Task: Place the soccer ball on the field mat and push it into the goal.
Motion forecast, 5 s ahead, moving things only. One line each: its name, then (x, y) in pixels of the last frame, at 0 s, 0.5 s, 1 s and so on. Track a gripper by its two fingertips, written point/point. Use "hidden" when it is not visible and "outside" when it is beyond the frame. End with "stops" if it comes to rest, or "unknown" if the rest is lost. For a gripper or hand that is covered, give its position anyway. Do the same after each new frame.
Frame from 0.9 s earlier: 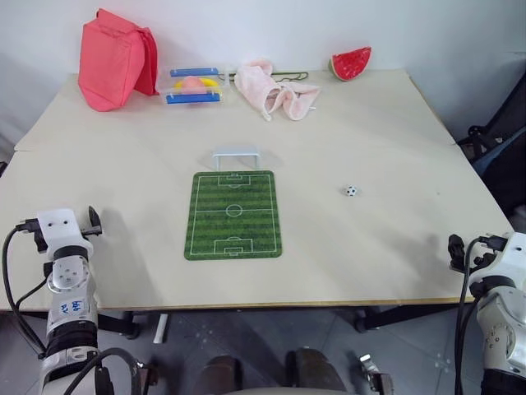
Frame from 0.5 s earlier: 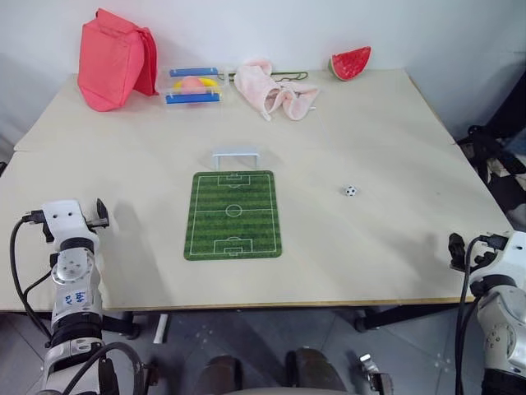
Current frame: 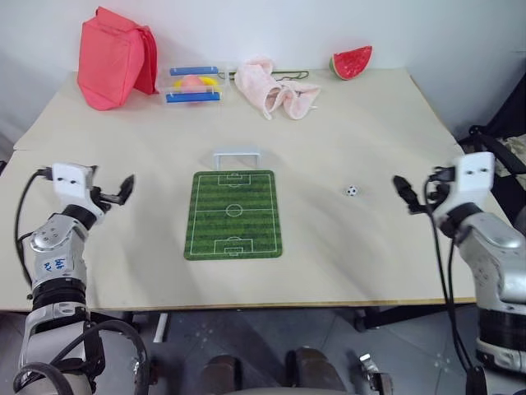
small soccer ball: (351, 191) (348, 189) (348, 189) (329, 184) (249, 220) (228, 234) (225, 239) stops
left gripper: (133, 174)/(96, 166) (183, 233)/(171, 202) (183, 228)/(168, 198) (179, 238)/(168, 207) (174, 251)/(166, 219) (173, 256)/(166, 223) (174, 257)/(167, 224) (176, 254)/(168, 221) (177, 252)/(170, 219) (179, 250)/(172, 217) (180, 249)/(172, 216)
right gripper: (394, 177)/(436, 169) (345, 188)/(379, 174) (333, 191)/(358, 178) (316, 186)/(327, 177) (240, 225)/(244, 213) (219, 242)/(221, 229) (215, 249)/(217, 235) (214, 251)/(218, 234) (213, 253)/(218, 233) (211, 243)/(215, 226) (214, 249)/(216, 241)

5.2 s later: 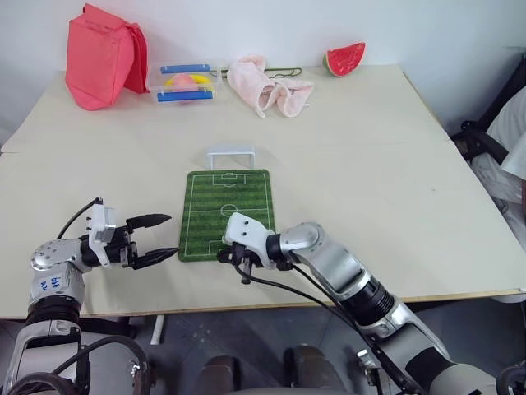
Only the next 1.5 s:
small soccer ball: (225, 239) (239, 195) (238, 168) (229, 151)
left gripper: (180, 249)/(172, 216) (182, 238)/(175, 205) (174, 206)/(157, 184) (159, 173)/(133, 165)
right gripper: (217, 258)/(218, 254) (243, 183)/(245, 179) (293, 191)/(299, 180) (334, 210)/(352, 186)

